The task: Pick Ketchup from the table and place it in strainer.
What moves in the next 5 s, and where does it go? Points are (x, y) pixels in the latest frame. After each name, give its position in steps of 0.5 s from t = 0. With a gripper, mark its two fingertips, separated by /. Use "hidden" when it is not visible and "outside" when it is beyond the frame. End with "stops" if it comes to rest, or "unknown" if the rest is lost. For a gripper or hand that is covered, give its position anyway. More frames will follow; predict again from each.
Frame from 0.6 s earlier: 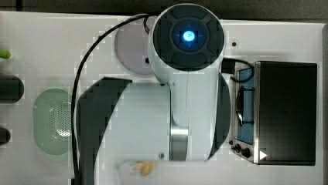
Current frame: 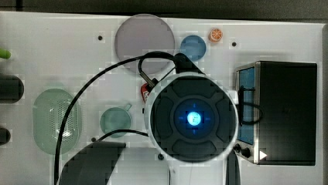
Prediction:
red ketchup bottle: (157, 101) (157, 101) (157, 101) (157, 101) (157, 101) hidden hidden hidden (73, 114) (57, 121) (60, 122)
gripper: (187, 122)/(161, 94) (176, 100)/(148, 92) (168, 103)/(143, 106) (166, 96)/(143, 100) (164, 102)/(143, 105) (160, 103)/(146, 106) (163, 106)/(148, 109) (151, 84)/(130, 89) (88, 100)/(66, 103) (54, 126)/(35, 127) (59, 124)/(39, 123)

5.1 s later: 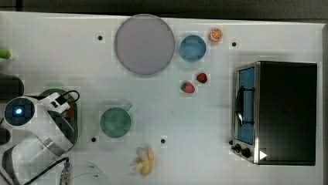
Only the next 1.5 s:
gripper: (65, 123)/(42, 122) (70, 111)/(45, 107) (84, 90)/(53, 75) (167, 94)/(144, 66)

